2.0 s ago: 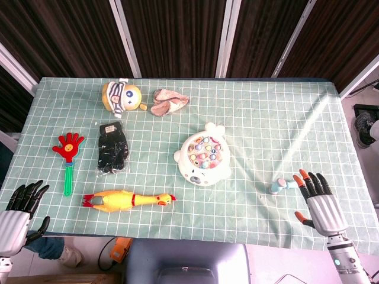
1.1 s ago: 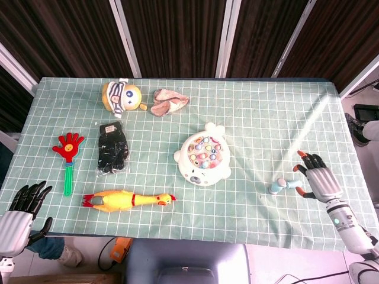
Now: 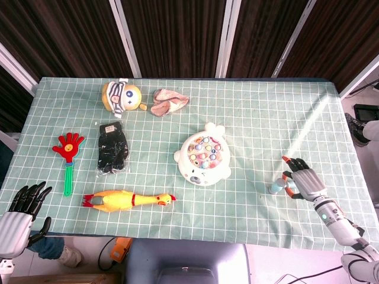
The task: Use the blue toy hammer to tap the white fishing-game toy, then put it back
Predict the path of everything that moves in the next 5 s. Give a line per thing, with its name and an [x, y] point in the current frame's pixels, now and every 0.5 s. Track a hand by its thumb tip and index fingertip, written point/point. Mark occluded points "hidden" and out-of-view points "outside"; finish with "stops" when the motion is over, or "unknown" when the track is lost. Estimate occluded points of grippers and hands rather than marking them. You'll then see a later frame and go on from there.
robot's right hand: [286, 170] [284, 171] [283, 172] [283, 172] [285, 179] [286, 182] [287, 183] [287, 184] [287, 185] [286, 185] [287, 181]

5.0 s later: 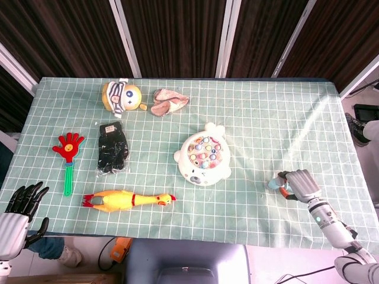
blue toy hammer: [282, 185] [275, 173] [253, 157] [223, 156] [212, 159] [210, 159] [208, 156] [208, 154] [207, 147] [203, 144] [207, 143]
left robot hand: [47, 218]/[49, 188] [47, 218]/[48, 187] [46, 218]/[47, 187] [46, 217]/[47, 186] [46, 217]/[47, 186] [45, 216]/[46, 186] [44, 216]/[45, 185] [42, 216]/[43, 185] [40, 216]/[40, 185] stops
right robot hand: [280, 188]/[280, 179] [275, 176]/[274, 165] [254, 160]/[250, 149] [221, 160]/[217, 149] [211, 162]/[207, 152] [209, 163]/[205, 153] [207, 159]/[202, 149] [207, 158]/[202, 148] [206, 151]/[201, 139] [203, 148]/[199, 137] [206, 147]/[201, 135]

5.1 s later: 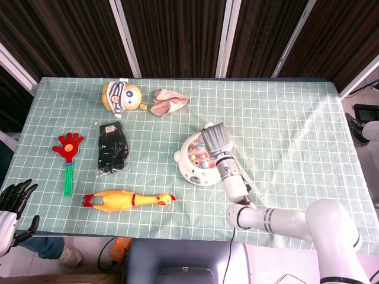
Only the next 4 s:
blue toy hammer: [208, 142] [246, 154] [268, 158] [275, 162] stops
left robot hand: [38, 216]/[37, 185] [42, 218]/[42, 187] [46, 218]/[47, 188] [48, 217]/[50, 188] stops
right robot hand: [207, 147]/[202, 135] [245, 157]/[242, 147] [267, 161]/[266, 151] [273, 164]/[274, 154] [274, 164]/[274, 153] [275, 164]/[274, 152] [276, 164]/[274, 151] [278, 166]/[276, 150] [280, 167]/[277, 150]

